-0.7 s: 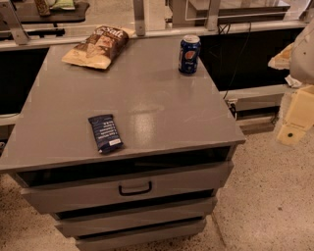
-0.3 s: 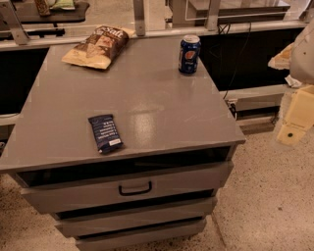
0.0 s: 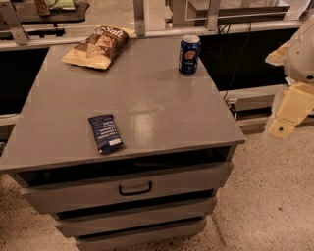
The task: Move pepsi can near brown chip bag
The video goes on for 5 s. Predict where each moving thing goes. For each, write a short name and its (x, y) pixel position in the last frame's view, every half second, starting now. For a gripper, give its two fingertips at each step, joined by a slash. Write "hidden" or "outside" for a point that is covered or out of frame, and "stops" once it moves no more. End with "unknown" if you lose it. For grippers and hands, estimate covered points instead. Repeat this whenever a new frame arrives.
blue Pepsi can: (189, 54) (189, 54) (189, 54) (189, 54) (189, 54) (189, 54) (192, 54) (195, 51) (185, 50) (166, 47) (146, 44)
robot gripper with yellow fingers: (269, 138)/(266, 60) (244, 115)/(253, 47) (220, 94)/(238, 37) (199, 80)/(223, 34) (182, 70)/(210, 33) (174, 60)/(195, 35) (175, 52)/(188, 37) (178, 47)/(190, 33) (170, 44)/(181, 32) (151, 42)/(163, 30) (131, 39)/(143, 27)

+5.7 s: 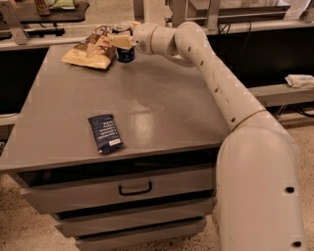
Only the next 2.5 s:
blue Pepsi can: (124, 43) (119, 47) (115, 51) stops
robot gripper with yellow fingers: (108, 38)/(120, 26) (103, 43)/(116, 29) (100, 49)/(112, 30) (116, 46)/(136, 21) (133, 44)/(161, 12) (144, 42)/(177, 6)

